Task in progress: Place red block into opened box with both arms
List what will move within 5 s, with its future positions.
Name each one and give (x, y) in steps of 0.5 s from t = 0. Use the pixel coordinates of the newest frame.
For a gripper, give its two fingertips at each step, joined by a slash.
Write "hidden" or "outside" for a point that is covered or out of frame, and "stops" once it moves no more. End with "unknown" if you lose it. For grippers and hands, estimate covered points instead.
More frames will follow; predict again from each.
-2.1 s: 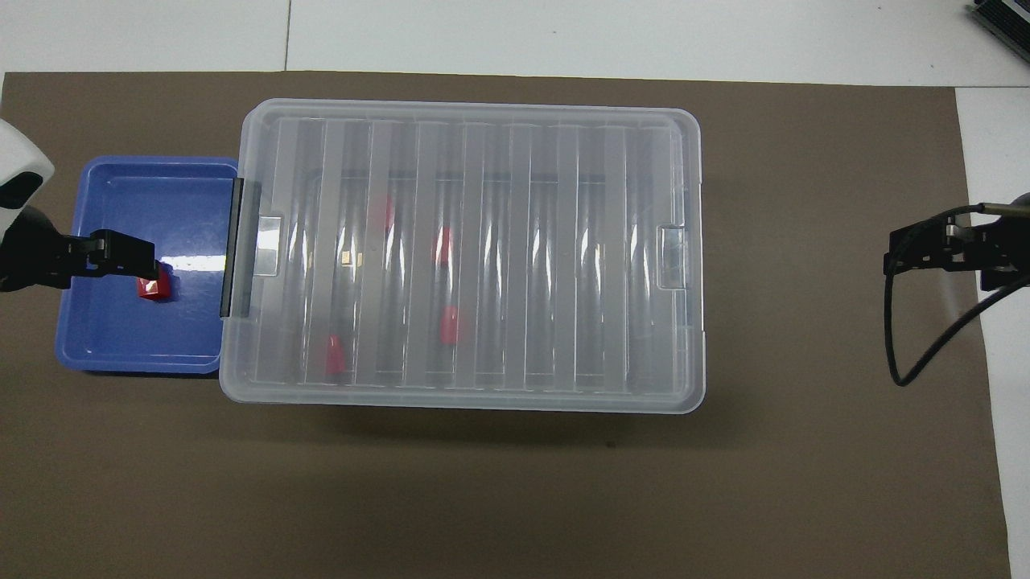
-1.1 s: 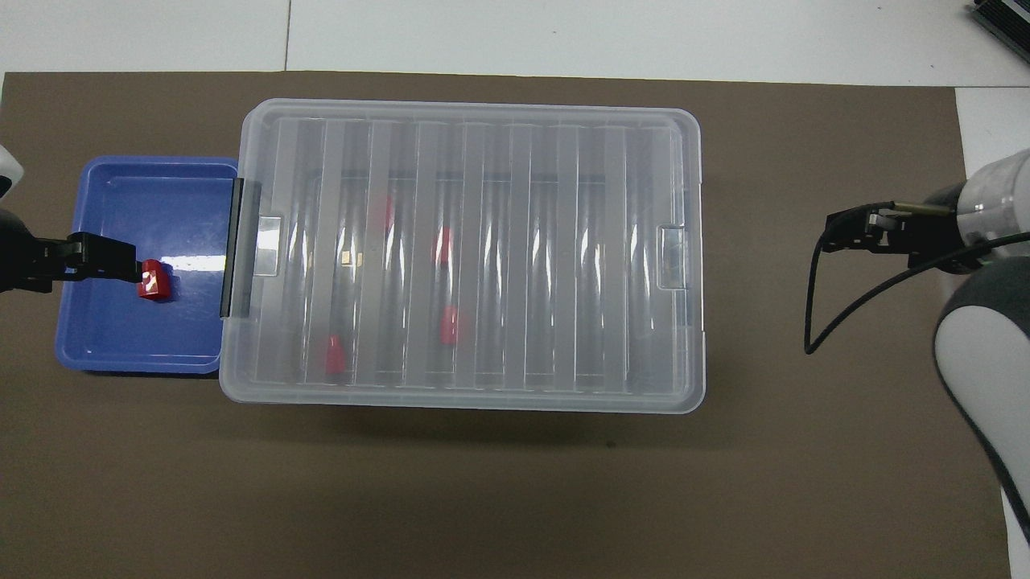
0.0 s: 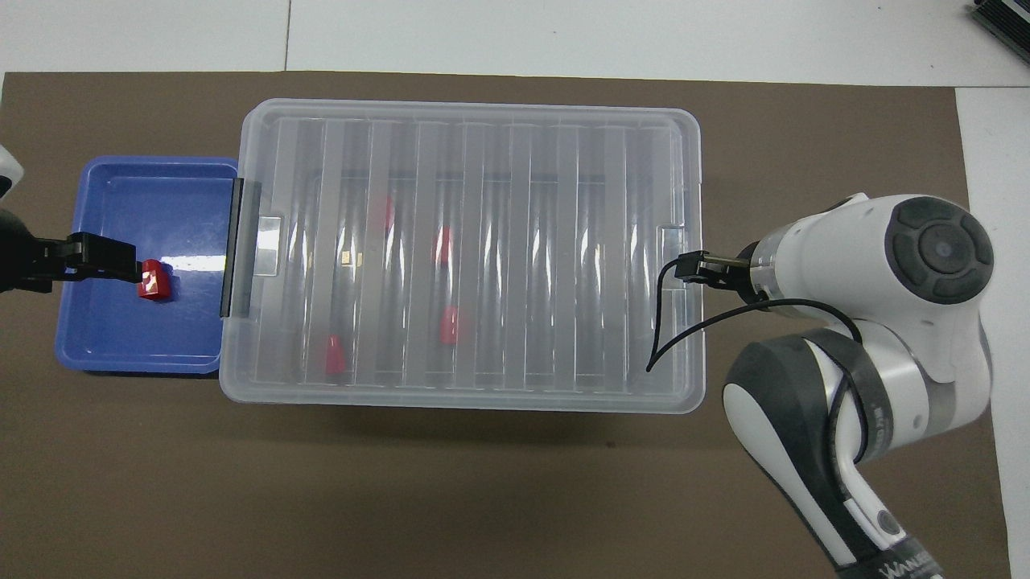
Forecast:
red block: (153, 281) (153, 281) (153, 281) (153, 281) (153, 281) (153, 281) (153, 281) (154, 281) (151, 272) (136, 238) (177, 225)
clear ribbed plastic lid: (468, 256) (468, 256) (528, 256) (593, 258) (646, 259) stops
robot's left gripper: (131, 270)/(46, 280) (132, 271)/(47, 281) (134, 252)/(53, 257) (158, 228)/(92, 227) (170, 250)/(111, 244) (166, 263)/(108, 267) (175, 267)/(121, 275) (163, 271)/(140, 274) (157, 262)/(136, 265) (143, 219)/(119, 225) (205, 204)/(183, 218)
robot's right gripper: (754, 288)/(690, 274) (756, 298)/(692, 287) (819, 291)/(755, 289) (903, 283)/(837, 292) (926, 283)/(860, 293) (941, 274)/(873, 284) (946, 278)/(871, 273) (958, 271)/(870, 260) (982, 261)/(890, 246) (980, 268)/(890, 252) (971, 253)/(940, 246)

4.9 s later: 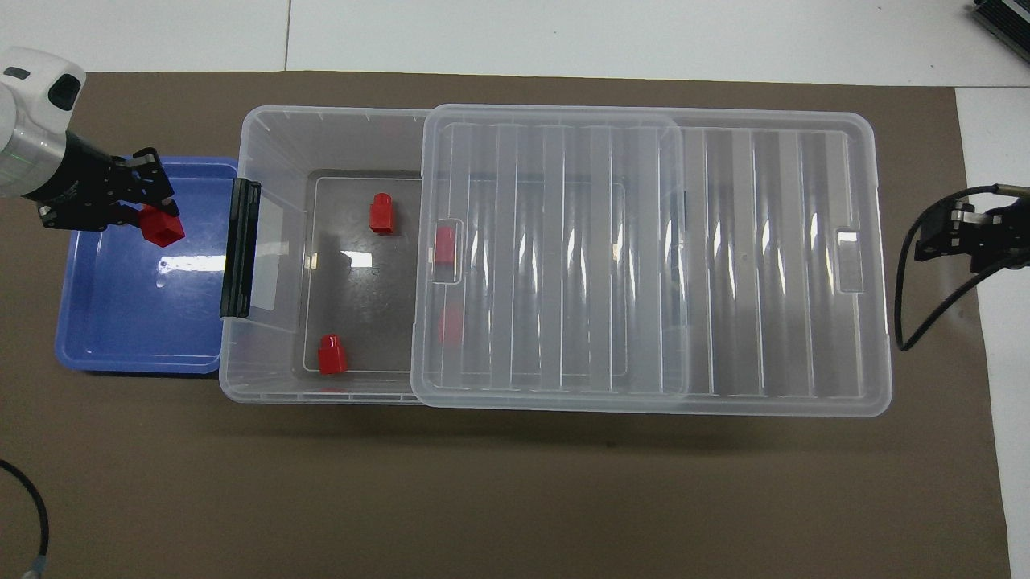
red block: (159, 225) (267, 222) (333, 261) (358, 278) (365, 279) stops
clear ribbed plastic lid: (650, 259) (650, 259) (650, 259) (650, 259) (650, 259) (650, 259) (634, 258) (587, 257) (526, 257) (479, 256) (475, 256)
robot's left gripper: (185, 205)/(162, 218) (319, 205)/(296, 218) (347, 249)/(327, 259) (367, 265)/(348, 274) (373, 261)/(346, 274) (355, 245)/(299, 270) (195, 250)/(113, 266) (98, 296)/(5, 304) (86, 307)/outside (61, 310)/outside (54, 331)/outside
robot's right gripper: (974, 256)/(932, 247) (962, 250)/(961, 250) (951, 259)/(951, 259) (929, 266)/(929, 266) (921, 272)/(921, 272) (916, 272)/(915, 272) (885, 267)/(884, 267) (809, 264)/(809, 263) (739, 273)/(739, 273) (715, 274)/(714, 274) (714, 273)/(714, 273)

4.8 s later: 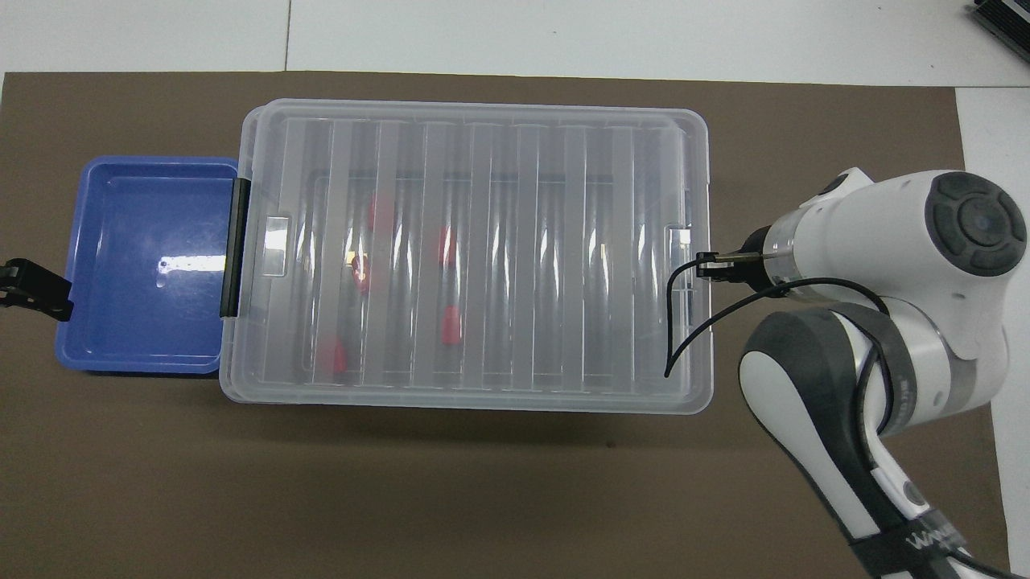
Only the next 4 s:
robot's right gripper: (714, 273)/(714, 273) (714, 273)/(714, 273) (708, 274)/(707, 274) (712, 269)/(711, 269) (839, 251)/(816, 248) (1001, 253)/(910, 237) (1002, 272)/(908, 257) (989, 282)/(897, 268) (986, 284)/(893, 270)

